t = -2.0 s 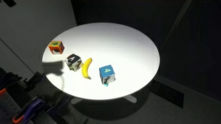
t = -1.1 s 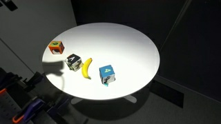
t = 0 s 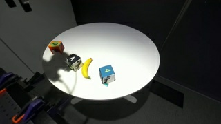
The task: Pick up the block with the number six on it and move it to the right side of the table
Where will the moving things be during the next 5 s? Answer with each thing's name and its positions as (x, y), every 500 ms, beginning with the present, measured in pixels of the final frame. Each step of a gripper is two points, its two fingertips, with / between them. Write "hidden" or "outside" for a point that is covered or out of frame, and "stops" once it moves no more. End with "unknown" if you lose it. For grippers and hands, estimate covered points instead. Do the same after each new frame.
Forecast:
gripper: (28, 13)/(14, 9) (45, 21)/(28, 18) (55, 24)/(39, 22) (60, 22)/(44, 20) (61, 22)/(44, 20) (69, 24)/(54, 23) (71, 31)/(57, 30) (69, 34)/(55, 33) (66, 37)/(54, 37) (63, 39)/(51, 39) (61, 41)/(50, 42)

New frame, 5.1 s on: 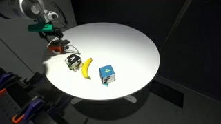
orange block with number six: (56, 48) (56, 48) (56, 48) (58, 48) (60, 42) (63, 36) (67, 32) (74, 30) (81, 30) (87, 32) (93, 34)
gripper: (61, 42)/(50, 42) (61, 43)/(50, 43) (62, 44)/(51, 44) (61, 44)/(54, 44) (62, 39)/(58, 39) (63, 33)/(60, 32) (67, 29)/(65, 28) (74, 28)/(72, 26) (81, 27)/(80, 25) (87, 30)/(86, 27) (92, 32)/(92, 30)

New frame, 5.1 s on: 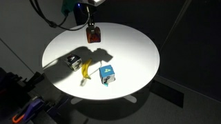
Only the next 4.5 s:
orange block with number six: (93, 35) (98, 42) (101, 47) (103, 53) (104, 56) (106, 57) (105, 58) (101, 59) stops
gripper: (93, 33)/(93, 31) (98, 40)/(98, 38) (100, 46)/(101, 44) (104, 52)/(104, 49) (104, 55)/(104, 52) (104, 56)/(103, 51) (103, 56)/(101, 47) (98, 48)/(93, 40) (88, 45)/(80, 37) (80, 41)/(71, 36)

